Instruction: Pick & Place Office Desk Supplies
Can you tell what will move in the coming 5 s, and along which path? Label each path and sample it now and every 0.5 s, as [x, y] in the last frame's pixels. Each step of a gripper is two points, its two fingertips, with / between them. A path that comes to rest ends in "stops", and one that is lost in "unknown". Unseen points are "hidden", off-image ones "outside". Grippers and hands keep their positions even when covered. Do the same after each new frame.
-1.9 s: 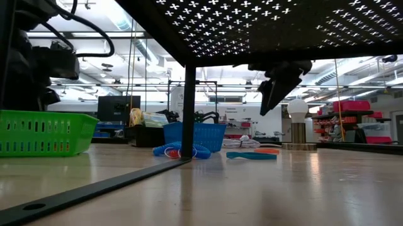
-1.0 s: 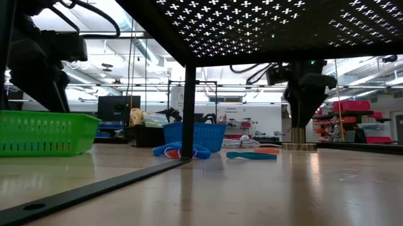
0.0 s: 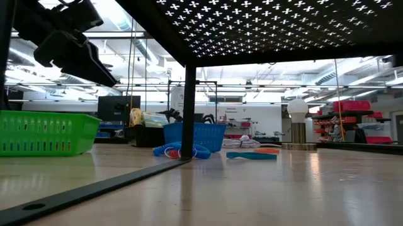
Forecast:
black perforated metal shelf: [268, 38] [264, 38] [246, 37] [239, 37] [234, 36] stops
orange rubber band: [266, 151] [266, 151] [266, 151] [266, 151] [266, 151] [266, 151] [266, 151] [263, 137] [259, 119] [256, 105] hidden
robot's left gripper: [115, 83]/[113, 85] [118, 79]/[116, 82] [119, 77]/[117, 80] [119, 77]/[118, 80] [122, 72]/[123, 74] [125, 75]/[127, 78] [127, 81]/[129, 83] [130, 76]/[133, 77] [143, 58]/[146, 58] [166, 46]/[169, 43] [196, 37]/[197, 30]
robot's right gripper: outside outside outside [318, 114]/[318, 114] [301, 123]/[295, 122] [297, 144]/[281, 139] [289, 152]/[274, 149] [283, 158]/[281, 157] [272, 139]/[272, 139] [250, 87]/[250, 87] [230, 17]/[230, 17]

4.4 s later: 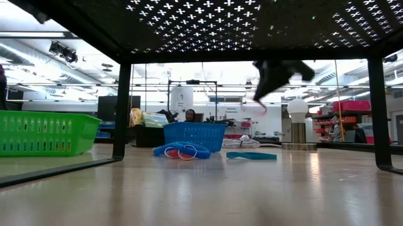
orange rubber band: [256, 105] hidden hidden hidden hidden hidden [85, 70] [65, 105] [45, 139] [42, 146] [42, 147]
robot's left gripper: [160, 46]/[163, 43] [193, 37]/[194, 32] [212, 26]/[208, 17] [234, 31]/[230, 24] [226, 39]/[226, 39] [170, 55]/[170, 55] [89, 82]/[89, 82] [40, 130]/[40, 129] [41, 133]/[31, 133] [56, 103]/[42, 96] [119, 69]/[117, 63]
robot's right gripper: [257, 102]/[257, 101] [232, 25]/[232, 25] [230, 12]/[230, 12] [229, 12]/[229, 12] [228, 21]/[225, 24] outside/[228, 8] [245, 9]/[234, 21] [252, 27]/[242, 38] [267, 56]/[257, 64] [285, 69]/[273, 77] [294, 86]/[282, 93]

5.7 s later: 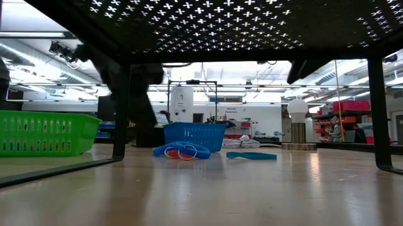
blue coil keychain: [167, 151] [167, 151] [172, 151] [172, 150] [170, 146] [182, 120] [189, 118] [191, 138] [191, 142] stops
robot's left gripper: [152, 131]/[153, 124] [156, 153]/[158, 150] [166, 149]/[167, 144] [170, 158]/[170, 149] [169, 153]/[169, 152] [177, 111]/[177, 111] [185, 118]/[186, 118] [182, 115]/[186, 113] [175, 115]/[176, 108] [179, 146]/[181, 140] [180, 156]/[184, 154]
robot's right gripper: [302, 77]/[291, 82] [311, 70]/[299, 76] [314, 71]/[302, 77] [315, 72]/[303, 78] [315, 72]/[303, 78] [313, 71]/[301, 77] [311, 70]/[299, 75] [311, 70]/[299, 75] [315, 72]/[302, 77] stops

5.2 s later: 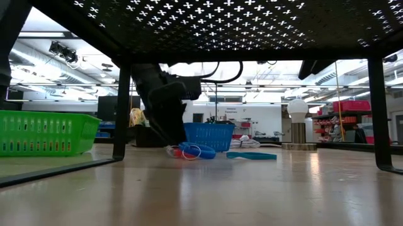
black perforated metal shelf: [234, 36] [234, 36] [234, 36] [234, 36] [234, 36] [234, 36] [231, 35] [225, 33] stops
red coil keychain: [183, 153] [175, 139] [172, 116] [188, 117] [193, 130] [195, 135] [195, 135] [195, 135] hidden hidden [188, 144]
blue coil keychain: [198, 151] [201, 152] [199, 153] [199, 153] [199, 153] [199, 153] [199, 153] [199, 153] [200, 154] [201, 135] [201, 117]
robot's left gripper: [182, 156]/[185, 154] [162, 144]/[162, 144] [167, 109]/[167, 109] [181, 115]/[181, 115] [189, 109]/[192, 107] [175, 108]/[175, 104] [177, 125]/[178, 116] [189, 144]/[191, 134] [198, 157]/[200, 151] [185, 149]/[185, 149] [199, 103]/[199, 103]
robot's right gripper: [315, 72]/[303, 78] [315, 72]/[303, 78] [314, 72]/[302, 77] [314, 72]/[302, 77] [315, 72]/[303, 78] [318, 74]/[306, 79] [318, 73]/[306, 79] [319, 73]/[307, 80] [321, 73]/[309, 80] [322, 74]/[308, 80] [309, 65]/[296, 72]

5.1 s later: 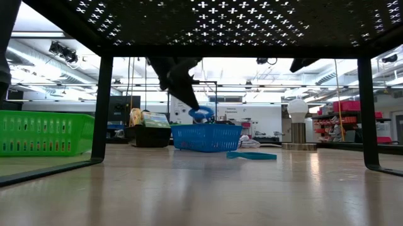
teal rubber band: [251, 156] [251, 156] [251, 156] [251, 156] [250, 155] [256, 156] [267, 158] [267, 158] [265, 158] [260, 157] [254, 156]
blue coil keychain: [201, 113] [202, 132] [207, 144] stops
robot's left gripper: [198, 107]/[198, 107] [193, 119]/[194, 119] [200, 102]/[203, 99] [211, 58]/[212, 51] [199, 36]/[200, 27] [195, 39]/[196, 31] stops
robot's right gripper: [306, 64]/[294, 70] [300, 64]/[289, 70] [283, 81]/[271, 89] [273, 124]/[258, 130] [270, 154]/[254, 156] [263, 160]/[263, 160] [256, 100]/[255, 100] [270, 98]/[268, 98] [279, 144]/[259, 142] [276, 163]/[251, 157] [261, 161]/[260, 161]

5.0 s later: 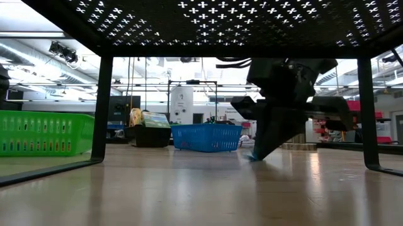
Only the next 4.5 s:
teal rubber band: [254, 156] [251, 131] hidden hidden hidden hidden hidden hidden [92, 95] [66, 122]
robot's left gripper: [195, 38]/[196, 30] [194, 38]/[195, 31] [188, 2]/outside [172, 34]/[170, 23] [182, 34]/[178, 22] [193, 25]/[188, 14] [191, 18]/[191, 18] [177, 37]/[177, 37] [120, 80]/[120, 80] [70, 125]/[70, 125]
robot's right gripper: [261, 161]/[260, 161] [243, 126]/[243, 126] [200, 47]/[200, 47] [193, 16]/[193, 16] [193, 15]/[193, 15] [193, 15]/[193, 15] [193, 14]/[193, 14] [201, 31]/[199, 37] [221, 69]/[216, 74] [232, 83]/[227, 86]

